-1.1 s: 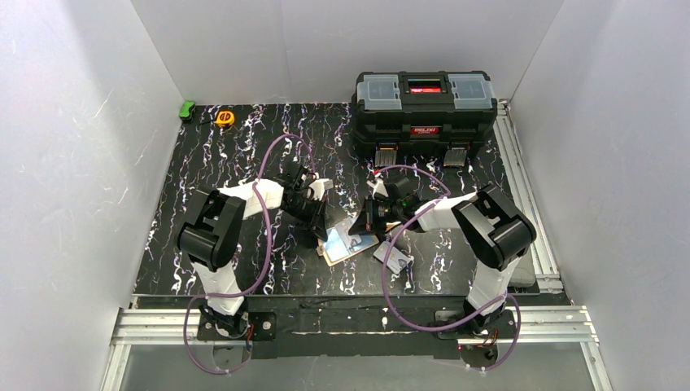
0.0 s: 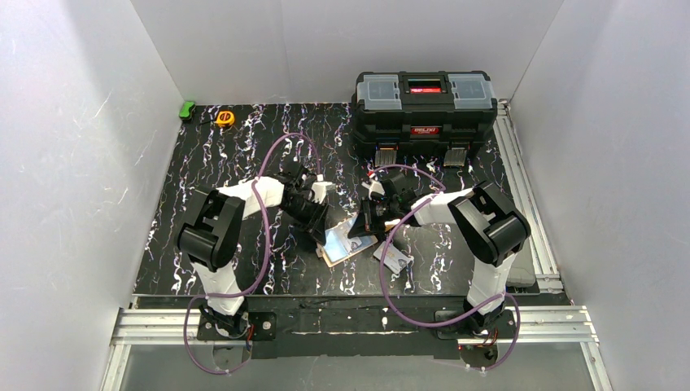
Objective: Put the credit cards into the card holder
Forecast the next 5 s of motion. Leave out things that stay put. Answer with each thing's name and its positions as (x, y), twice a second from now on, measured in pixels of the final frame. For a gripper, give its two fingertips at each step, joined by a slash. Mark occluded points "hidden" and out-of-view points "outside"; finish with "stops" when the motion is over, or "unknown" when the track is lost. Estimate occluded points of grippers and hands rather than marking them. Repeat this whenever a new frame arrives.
left gripper: (320, 244)/(326, 241) (318, 241)/(324, 238) (316, 238)/(323, 234) (316, 237)/(322, 232) (317, 236)/(323, 232) (320, 235)/(325, 229) (320, 237)/(326, 232) (321, 239)/(327, 235) (324, 245)/(330, 241) (326, 255)/(333, 249) (327, 260)/(334, 253)
right gripper: (348, 237)/(354, 238) (344, 237)/(350, 239) (340, 238)/(346, 240) (335, 240)/(342, 240) (333, 241)/(342, 241) (332, 243)/(344, 243) (333, 245)/(345, 245) (333, 247)/(346, 246) (337, 245)/(349, 245) stops

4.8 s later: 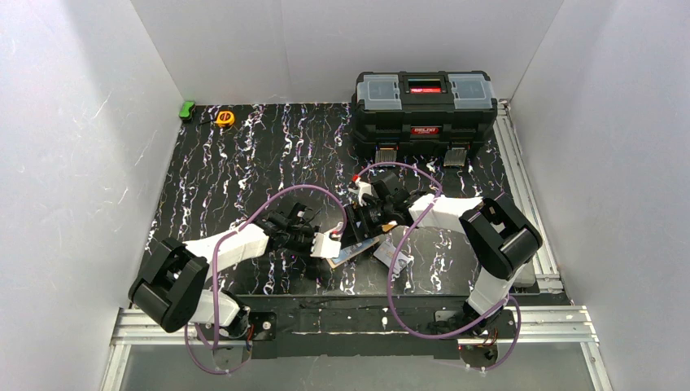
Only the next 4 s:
left gripper: (327, 260)/(333, 254) (328, 258)/(334, 251) (329, 253)/(335, 247) (327, 261)/(333, 256) (327, 263)/(333, 258) (326, 263)/(333, 258) (325, 261)/(331, 255) (321, 249)/(326, 243) (315, 241)/(320, 235)
right gripper: (341, 245)/(351, 244) (340, 246)/(351, 244) (340, 246)/(351, 244) (342, 242)/(353, 241) (344, 240)/(355, 239) (343, 241)/(353, 241) (340, 244)/(350, 243) (329, 253)/(342, 249) (329, 249)/(341, 246)

